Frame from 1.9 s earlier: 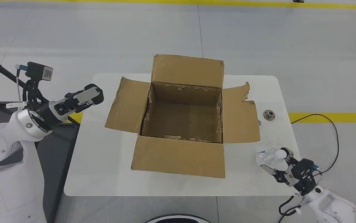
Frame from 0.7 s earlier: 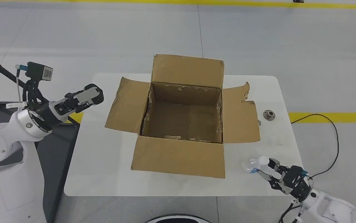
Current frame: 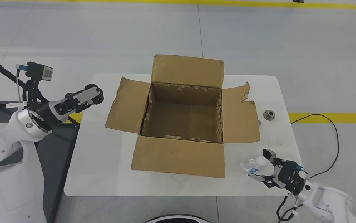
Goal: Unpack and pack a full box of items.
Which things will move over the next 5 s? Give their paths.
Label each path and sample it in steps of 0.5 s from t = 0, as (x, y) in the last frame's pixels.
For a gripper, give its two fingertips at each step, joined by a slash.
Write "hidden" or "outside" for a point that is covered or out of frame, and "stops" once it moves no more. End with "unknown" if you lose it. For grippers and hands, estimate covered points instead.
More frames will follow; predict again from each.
clear plastic water bottle: (252, 164) (249, 164) (249, 163) (252, 163) (262, 162) (282, 156) (292, 147) (293, 140) (295, 133) (279, 124) (248, 107)
robot's right gripper: (248, 177)/(264, 148) (244, 168)/(254, 152) (243, 176)/(258, 147) (242, 162)/(247, 152) (261, 159)/(266, 150) (275, 152)/(281, 142) (282, 148)/(288, 138) (289, 136)/(296, 124) (282, 132)/(287, 119) (267, 128)/(272, 114) (235, 105)/(238, 93)

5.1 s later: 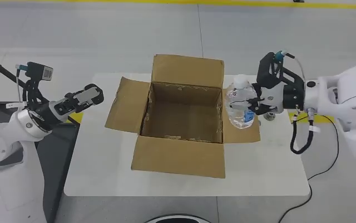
clear plastic water bottle: (241, 103) (225, 101) (204, 102) (188, 105) (180, 100) (167, 105) (166, 108) (166, 111) (164, 116) (162, 119) (160, 121)
robot's right gripper: (230, 104)/(233, 93) (226, 106)/(229, 96) (191, 99)/(196, 94) (180, 103)/(185, 100) (173, 97)/(180, 97) (161, 102)/(169, 104) (158, 102)/(165, 104) (162, 110)/(170, 112) (158, 114)/(165, 116) (156, 117)/(163, 119) (154, 119)/(162, 120)

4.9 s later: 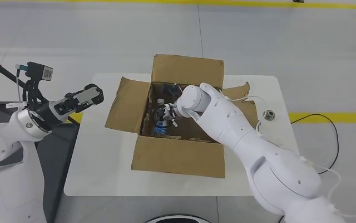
robot's right gripper: (154, 119)/(161, 120) (154, 122)/(162, 123) (149, 121)/(169, 124) (146, 116)/(172, 119) (145, 106)/(172, 110) (150, 92)/(177, 95) (196, 72)/(230, 76) (207, 74)/(241, 78) (255, 69)/(292, 76) (263, 89)/(299, 98) (269, 98)/(307, 103)

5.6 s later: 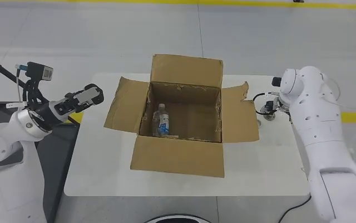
robot's right gripper: (259, 110)/(294, 116) (257, 114)/(291, 120) (257, 117)/(290, 126) (254, 120)/(285, 127) (256, 123)/(277, 128) (256, 123)/(270, 127) (256, 122)/(268, 126) (255, 123)/(267, 126) (258, 125)/(264, 126) (261, 124)/(262, 124) (266, 122)/(266, 122)

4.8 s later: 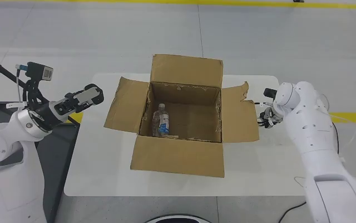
small white tape roll: (258, 122) (263, 121) (275, 113) (287, 104) (292, 99) (282, 94) (266, 88) (249, 82) (231, 84) (204, 93) (188, 104)
robot's right gripper: (263, 123)/(263, 123) (268, 122)/(269, 122) (277, 116)/(278, 117) (292, 103)/(293, 103) (293, 102)/(294, 102) (293, 82)/(294, 82) (268, 74)/(269, 74) (248, 79)/(249, 79) (239, 80)/(239, 80) (200, 90)/(200, 90) (188, 106)/(188, 106)

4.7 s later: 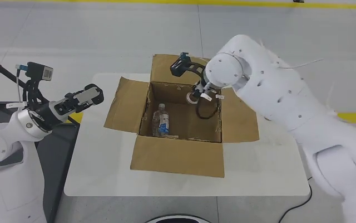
small white tape roll: (192, 98) (186, 109) (182, 118) (180, 120) (179, 122) stops
robot's right gripper: (194, 95)/(194, 95) (187, 106)/(188, 106) (183, 115)/(184, 115) (181, 119)/(182, 119) (181, 119)/(181, 119) (182, 120)/(182, 120) (176, 124)/(188, 113) (167, 123)/(189, 104) (168, 108)/(187, 89) (166, 104)/(181, 84) (168, 109)/(182, 87)

